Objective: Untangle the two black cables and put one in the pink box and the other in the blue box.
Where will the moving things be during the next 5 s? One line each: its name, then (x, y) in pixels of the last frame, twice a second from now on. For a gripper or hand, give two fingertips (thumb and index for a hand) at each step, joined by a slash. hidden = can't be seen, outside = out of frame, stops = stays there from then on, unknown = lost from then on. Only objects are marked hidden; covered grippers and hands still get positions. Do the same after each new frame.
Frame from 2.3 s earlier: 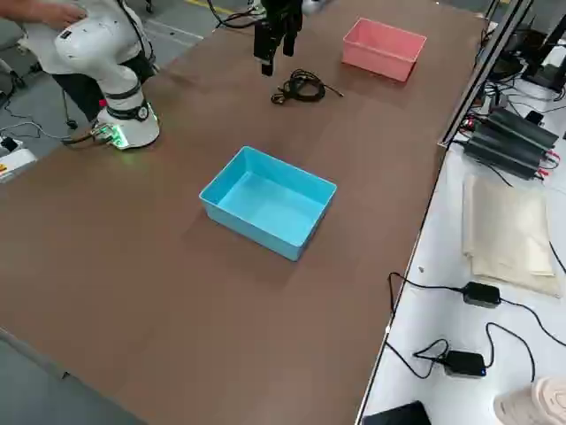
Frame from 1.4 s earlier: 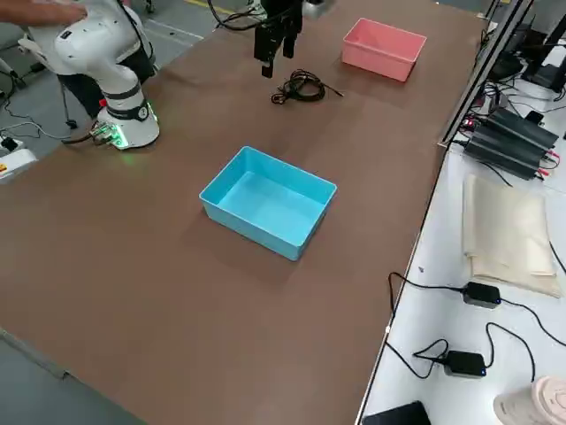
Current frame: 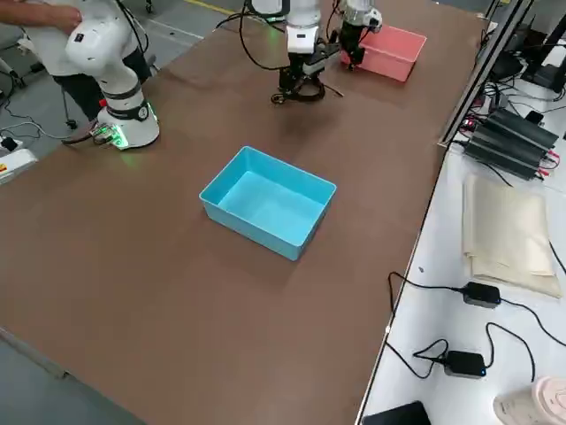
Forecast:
black looped cable: (297, 91) (297, 91) (297, 91) (300, 89) (304, 87) (308, 85) (310, 71) (310, 58) stops
black coiled cable: (311, 85) (311, 85) (311, 85) (315, 83) (319, 80) (324, 78) (324, 64) (324, 51) stops
left gripper: (286, 100)/(314, 91) (287, 104)/(313, 95) (288, 109)/(312, 99) (288, 108)/(311, 100) (288, 107)/(310, 101) (288, 105)/(309, 101) (294, 94)/(318, 90) (300, 83)/(325, 79) (304, 80)/(317, 76) (306, 78)/(311, 75) (308, 76)/(311, 75)
right gripper: (351, 70)/(335, 56) (340, 84)/(327, 71) (329, 97)/(318, 86) (329, 95)/(321, 86) (332, 89)/(326, 83) (335, 83)/(331, 79) (334, 69)/(332, 66) (334, 56)/(331, 53) stops

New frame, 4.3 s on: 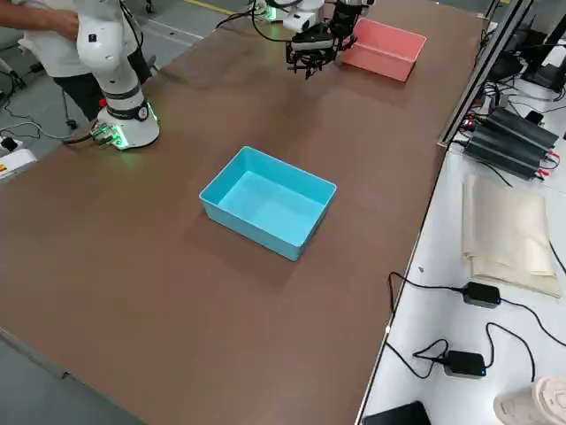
black looped cable: (311, 58) (312, 58) (308, 58) (297, 58) (289, 84) (282, 128) (276, 171) (274, 195) (276, 206) (278, 215) (278, 215)
black coiled cable: (324, 51) (324, 51) (327, 52) (331, 54) (342, 54) (357, 52) (372, 50) (378, 50) stops
left gripper: (306, 79)/(311, 74) (307, 77)/(311, 75) (308, 78)/(310, 77) (307, 82)/(310, 81) (306, 110)/(308, 108) (304, 152)/(307, 150) (301, 195)/(305, 192) (297, 209)/(305, 203) (292, 205)/(307, 192) (287, 191)/(308, 174) (283, 143)/(305, 126)
right gripper: (335, 55)/(333, 52) (336, 55)/(333, 52) (338, 56)/(335, 53) (343, 59)/(340, 56) (354, 57)/(350, 54) (369, 52)/(363, 47) (385, 46)/(377, 41) outside outside outside outside
human hand: (80, 19)/(80, 31) (80, 18)/(80, 31) (81, 18)/(80, 30) (83, 17)/(80, 28) (86, 15)/(82, 25) (88, 13)/(86, 22) (91, 10)/(89, 18) outside outside outside outside

